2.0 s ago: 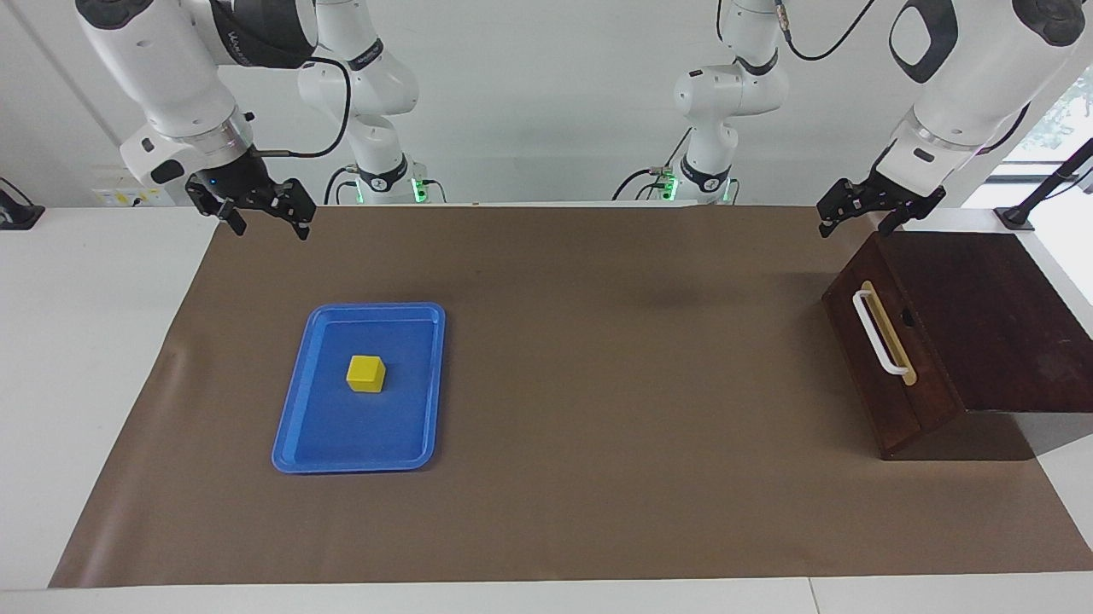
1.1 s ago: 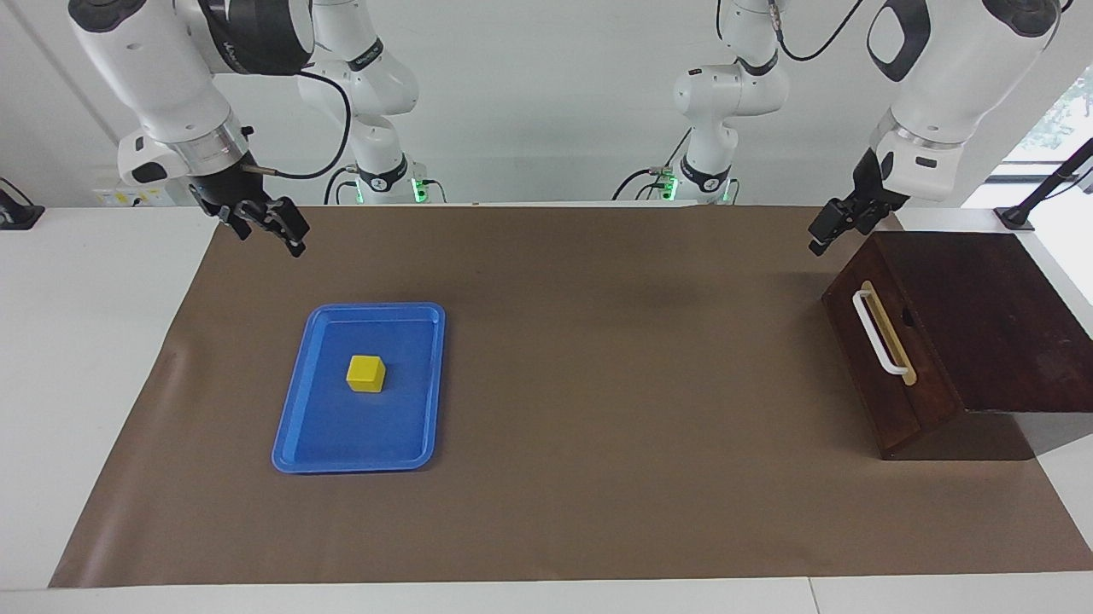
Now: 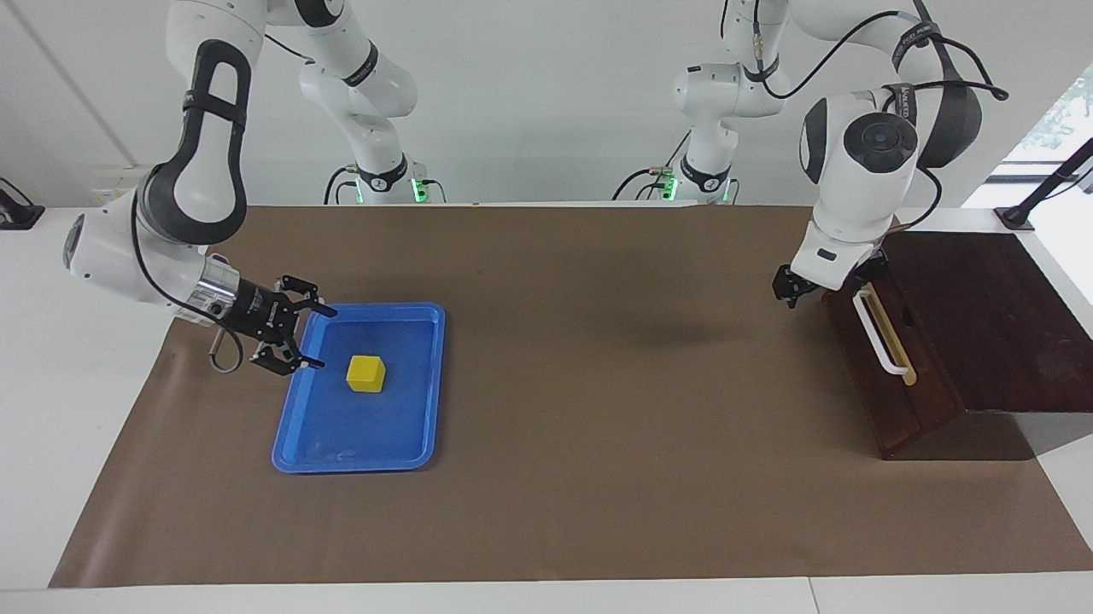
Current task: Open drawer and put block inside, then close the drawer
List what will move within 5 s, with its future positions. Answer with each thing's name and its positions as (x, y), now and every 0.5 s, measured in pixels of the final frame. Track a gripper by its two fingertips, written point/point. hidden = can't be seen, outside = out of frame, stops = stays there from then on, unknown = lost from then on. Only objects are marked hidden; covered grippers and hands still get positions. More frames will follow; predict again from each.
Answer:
yellow block: (365, 373) (365, 373) (365, 373) (365, 373) (365, 373) (365, 373) (365, 373) (369, 374) (383, 376) (417, 374) (487, 363)
wooden drawer with white handle: (938, 339) (938, 339) (938, 339) (938, 339) (912, 339) (871, 338) (856, 338) stops
robot's left gripper: (794, 304)/(850, 292) (815, 322)/(870, 314) (827, 343)/(882, 337) (826, 356)/(880, 349) (797, 363)/(849, 352) (752, 365)/(801, 352) (733, 364)/(782, 352) (744, 359)/(792, 343) (749, 344)/(792, 320) (774, 307)/(788, 266) (772, 305)/(749, 260)
robot's right gripper: (334, 317)/(322, 365) (341, 328)/(331, 374) (349, 342)/(339, 385) (356, 353)/(344, 396) (360, 358)/(349, 400) (362, 358)/(350, 400) (364, 362)/(356, 396) (369, 367)/(364, 391) (371, 371)/(368, 395) (450, 363)/(449, 390) (515, 349)/(515, 376)

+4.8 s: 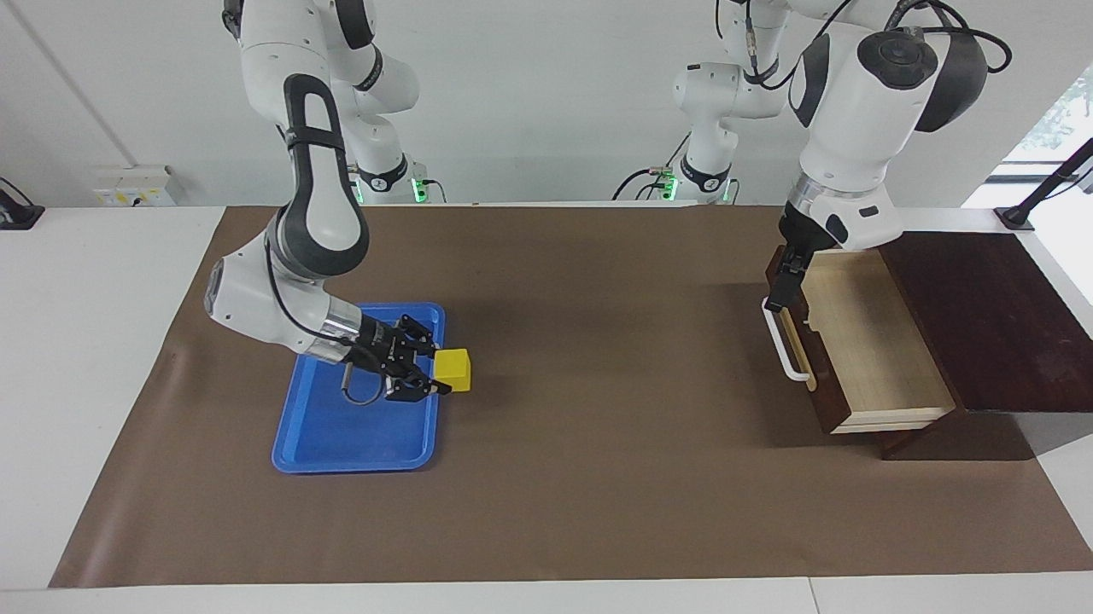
yellow block: (451, 370) (537, 353) (606, 336) (622, 326) (622, 326) (622, 327) (622, 327) (622, 325) (622, 324) (623, 324) (674, 314)
robot's left gripper: (772, 306)/(762, 260) (742, 310)/(721, 264) (724, 346)/(695, 302) (679, 344)/(654, 300) (660, 343)/(645, 299) (640, 341)/(629, 298) (629, 342)/(620, 299) (629, 339)/(624, 313) (629, 339)/(624, 313) (629, 338)/(624, 313) (679, 330)/(671, 303)
robot's right gripper: (487, 353)/(487, 380) (575, 340)/(575, 367) (599, 330)/(601, 356) (614, 319)/(619, 345) (614, 320)/(618, 346) (614, 321)/(618, 347) (614, 321)/(618, 348) (614, 318)/(619, 344) (614, 318)/(619, 344) (610, 312)/(615, 353) (585, 322)/(588, 368)

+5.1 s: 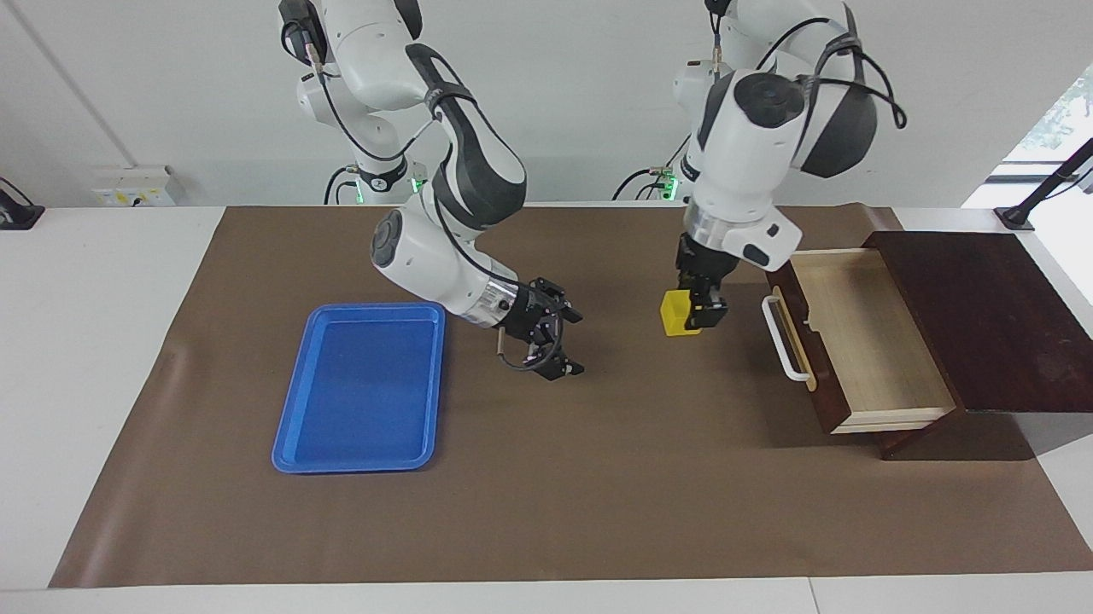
yellow block: (681, 312) (848, 288) (867, 313) (839, 322) (840, 324) (841, 325) (842, 326) (858, 324) hidden hidden hidden
wooden drawer with white handle: (859, 339) (859, 339) (859, 339) (859, 339) (859, 339) (859, 339) (859, 339) (872, 339) (913, 339) (929, 339) (938, 339)
robot's left gripper: (694, 326)/(685, 300) (868, 302)/(854, 274) (886, 327)/(868, 301) (853, 337)/(837, 312) (856, 341)/(838, 312) (855, 335)/(827, 292) (793, 351)/(774, 308) (825, 352)/(804, 309) (876, 349)/(852, 306) (918, 346)/(891, 304) (909, 328)/(893, 285)
robot's right gripper: (579, 323)/(580, 370) (505, 304)/(507, 350) (413, 272)/(431, 309) (324, 233)/(360, 258) (287, 220)/(338, 234) (273, 231)/(332, 231) (265, 231)/(324, 231) stops

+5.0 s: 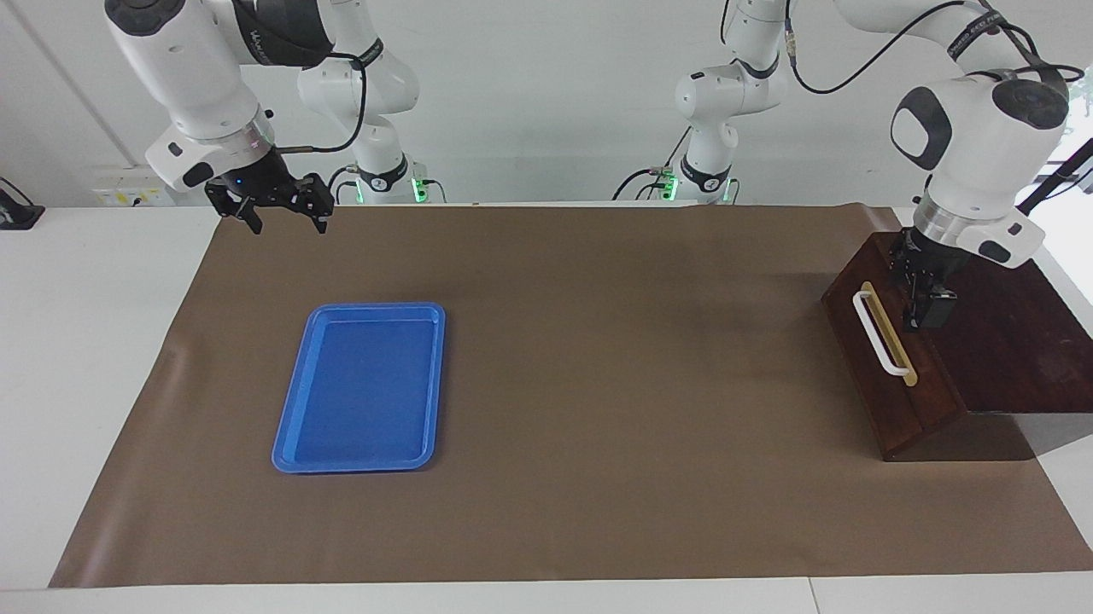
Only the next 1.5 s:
robot's left gripper: (911, 329)/(893, 286) (826, 271)/(859, 242) (837, 234)/(890, 225) (839, 225)/(894, 220)

